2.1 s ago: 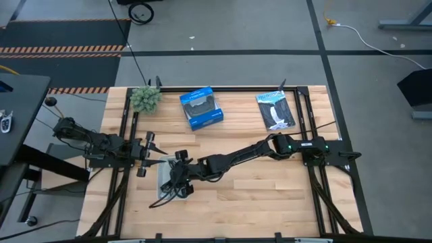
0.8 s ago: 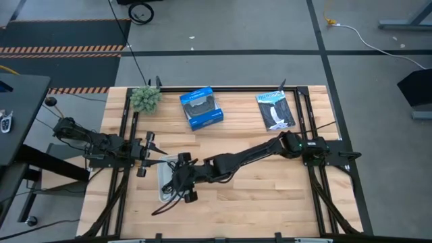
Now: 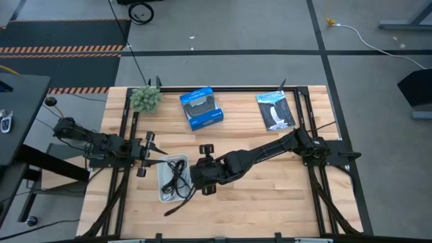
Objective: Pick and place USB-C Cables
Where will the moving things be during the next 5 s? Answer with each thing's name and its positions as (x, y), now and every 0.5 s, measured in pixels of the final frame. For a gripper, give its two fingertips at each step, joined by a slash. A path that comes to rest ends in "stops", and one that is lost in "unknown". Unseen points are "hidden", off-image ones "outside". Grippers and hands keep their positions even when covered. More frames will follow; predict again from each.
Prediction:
right gripper: (191, 169)/(192, 179) (211, 165)/(211, 170) (238, 137)/(238, 139) (277, 97)/(277, 99) (308, 79)/(308, 81) (315, 80)/(315, 81) (314, 90)/(314, 92) (312, 101)/(312, 103) (306, 109)/(306, 111) (292, 121)/(292, 123) (278, 135)/(278, 137)

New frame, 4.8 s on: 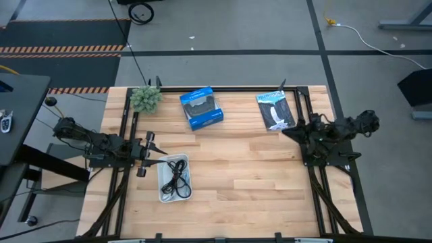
right gripper: (281, 130)/(281, 132) (273, 141)/(273, 143) stops

